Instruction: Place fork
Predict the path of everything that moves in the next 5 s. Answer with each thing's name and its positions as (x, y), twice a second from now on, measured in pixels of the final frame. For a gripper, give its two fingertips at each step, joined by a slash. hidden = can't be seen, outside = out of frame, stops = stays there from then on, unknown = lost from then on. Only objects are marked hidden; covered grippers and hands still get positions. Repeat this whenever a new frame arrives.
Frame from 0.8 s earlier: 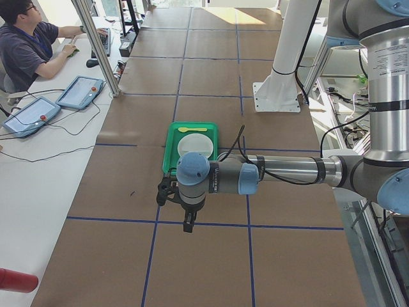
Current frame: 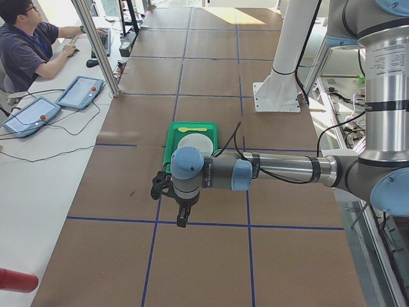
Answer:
pale green plastic fork: (196, 153) (196, 153) (196, 153) (196, 153) (196, 153) (196, 153) (196, 152) (196, 149) (194, 149) (192, 160) (191, 169)
robot gripper: (181, 227)/(183, 223) (182, 204)/(184, 199) (184, 180)/(186, 176) (186, 163)/(187, 159) (190, 161)/(191, 157) (193, 159)/(194, 156) (195, 157)/(196, 154) (195, 152)/(195, 150) (192, 151)/(193, 149) (191, 161)/(192, 158) (189, 171)/(190, 167)

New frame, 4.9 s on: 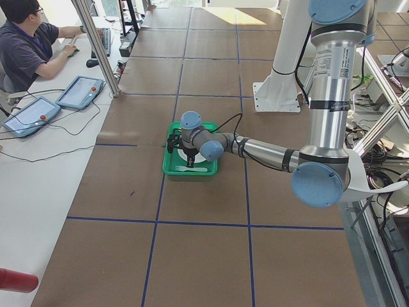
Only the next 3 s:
robot gripper: (190, 168)/(190, 165) (185, 181)/(186, 177) (180, 194)/(182, 189) (179, 210)/(180, 205) (180, 228)/(182, 223) (180, 234)/(181, 229) (179, 232)/(180, 227)

